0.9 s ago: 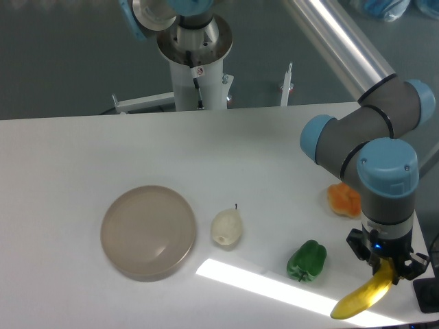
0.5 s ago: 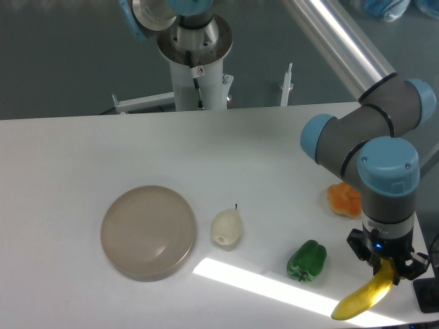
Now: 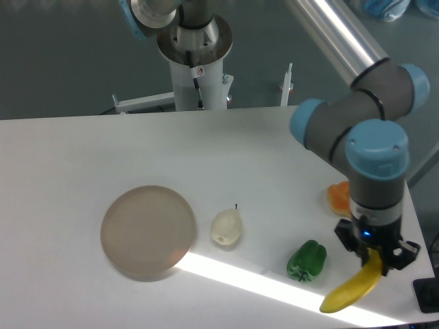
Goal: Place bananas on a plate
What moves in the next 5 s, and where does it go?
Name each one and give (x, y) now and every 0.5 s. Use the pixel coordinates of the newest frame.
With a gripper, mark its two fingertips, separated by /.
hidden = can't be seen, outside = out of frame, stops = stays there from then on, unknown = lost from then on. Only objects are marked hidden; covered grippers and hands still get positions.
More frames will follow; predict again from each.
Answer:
yellow banana: (364, 274) (290, 249) (215, 227) (186, 225) (172, 227) (160, 227) (158, 229) (158, 232) (159, 232) (161, 232) (164, 232)
gripper: (387, 271)/(376, 267) (309, 249)/(299, 247) (229, 219)/(219, 217) (181, 216)/(172, 215) (181, 219)/(174, 217) (174, 220)/(166, 218) (173, 224)/(165, 222) (173, 226)/(165, 224) (174, 226)/(165, 224) (176, 225)/(168, 223) (190, 226)/(156, 218)

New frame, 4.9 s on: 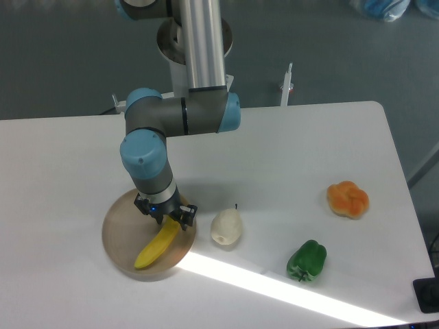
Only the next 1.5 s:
gripper: (189, 227)/(157, 219) (217, 231)/(179, 226) (308, 231)/(266, 223) (356, 228)/(317, 211)

